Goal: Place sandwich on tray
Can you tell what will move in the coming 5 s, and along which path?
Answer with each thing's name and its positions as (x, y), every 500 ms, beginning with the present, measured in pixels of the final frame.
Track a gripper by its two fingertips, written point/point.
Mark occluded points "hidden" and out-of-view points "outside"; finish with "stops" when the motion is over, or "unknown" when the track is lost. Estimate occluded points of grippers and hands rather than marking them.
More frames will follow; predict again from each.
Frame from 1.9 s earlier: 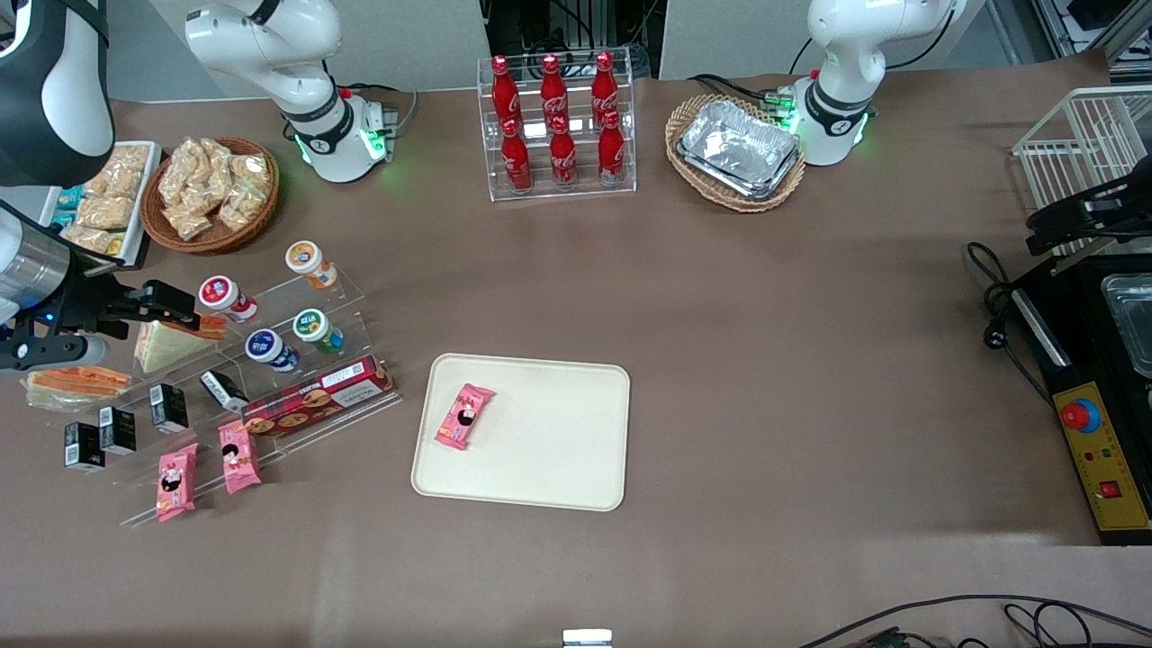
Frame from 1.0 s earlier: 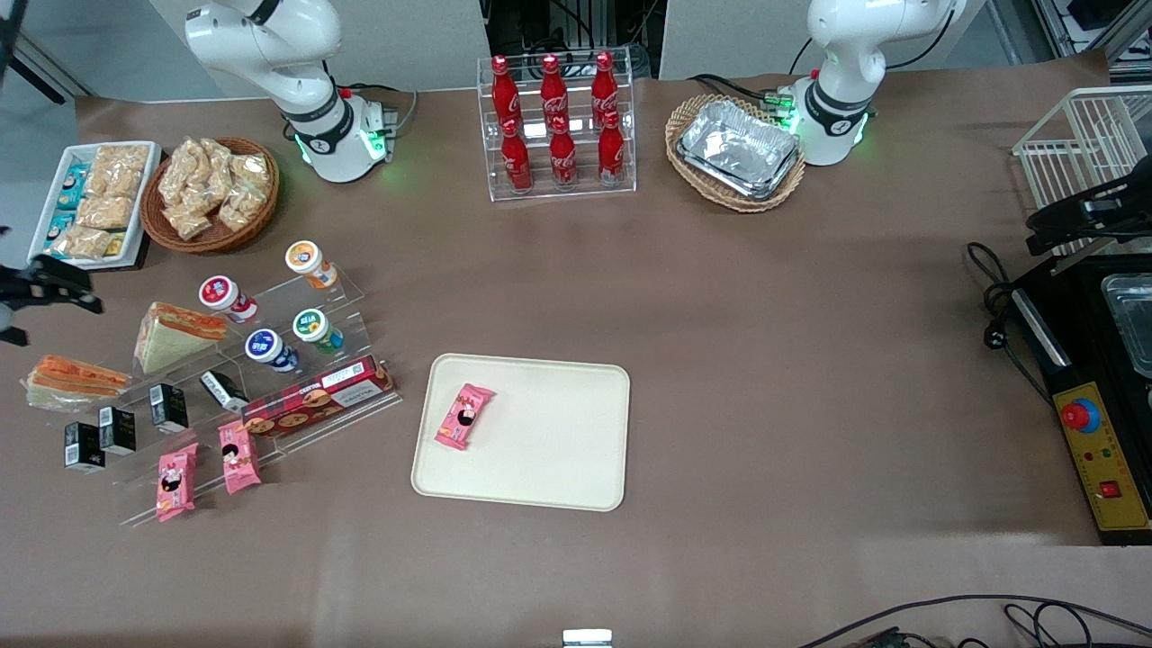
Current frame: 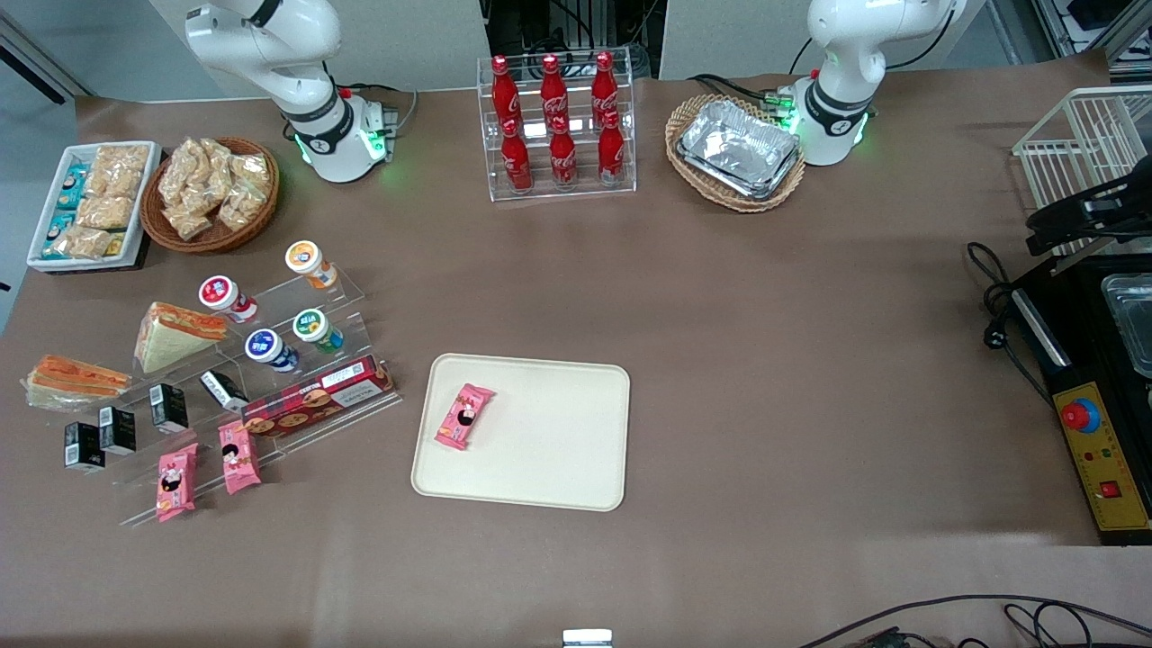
wrapped triangular sandwich: (76, 382) (76, 382) (76, 382) (76, 382) (76, 382) (76, 382) (76, 382) (79, 386) (78, 396) (86, 408) (137, 421)
black two-finger gripper: (11, 290)/(0, 272) (14, 299)/(0, 286) outside (9, 405)/(20, 346) (7, 412)/(19, 355) (25, 414)/(32, 356) (43, 415)/(44, 357) (53, 410)/(49, 366) (47, 412)/(50, 376) (52, 423)/(59, 386) (101, 435)/(112, 397)

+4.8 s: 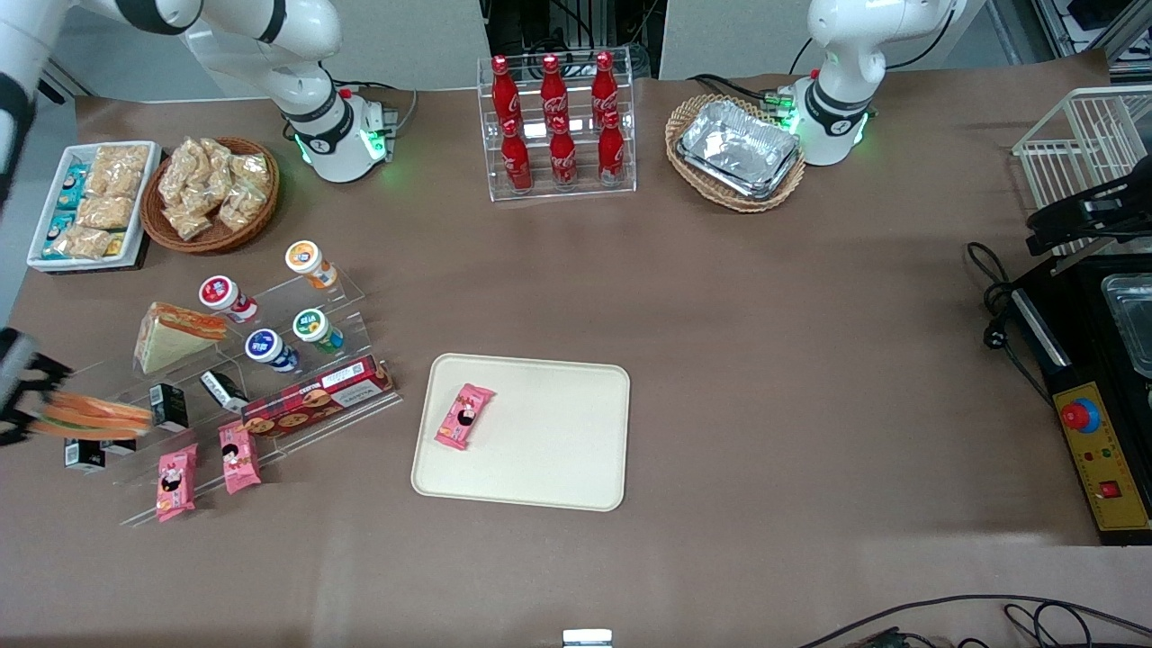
wrapped triangular sandwich: (92, 416) (240, 432) (384, 420) (473, 433) (501, 447) (513, 460) (513, 470) stops
black two-finger gripper: (56, 430)/(65, 392) (206, 446)/(220, 407) (363, 434)/(374, 400) (467, 447)/(475, 415) (493, 460)/(500, 431) (505, 473)/(512, 446) (507, 483)/(514, 456) (506, 491)/(516, 452) (502, 493)/(515, 448) (459, 477)/(482, 407) (402, 408)/(412, 356)

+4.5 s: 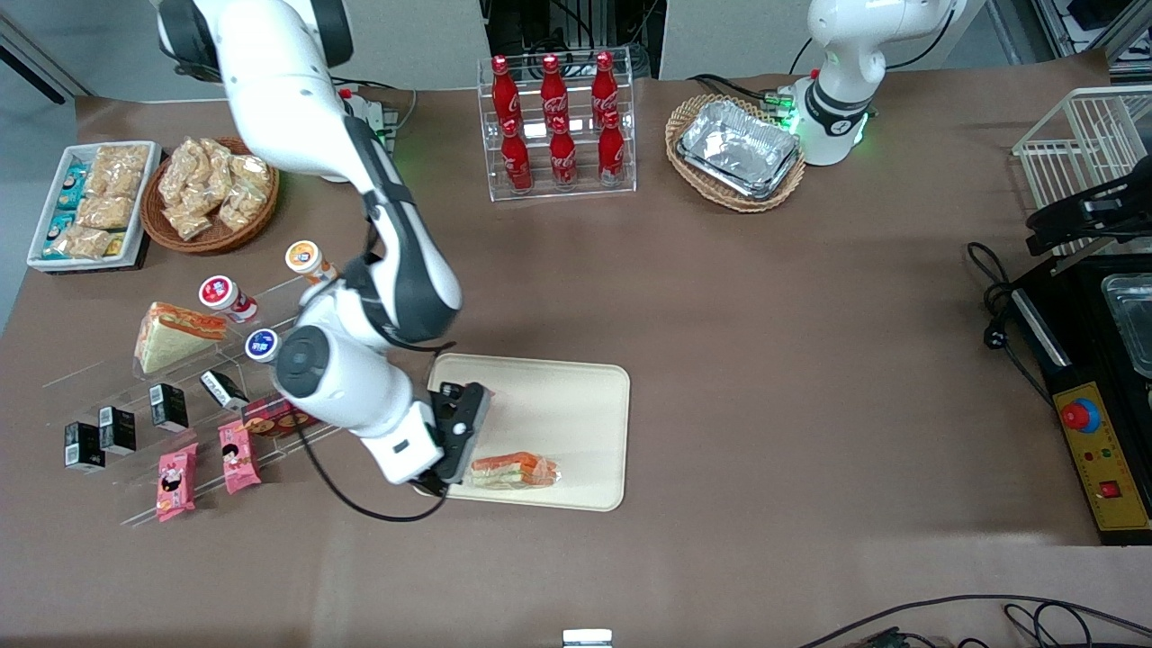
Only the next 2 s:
black two-finger gripper: (459, 477)/(482, 407) (402, 408)/(413, 356) (345, 339)/(343, 306) (309, 300)/(303, 275) (268, 295)/(262, 273)

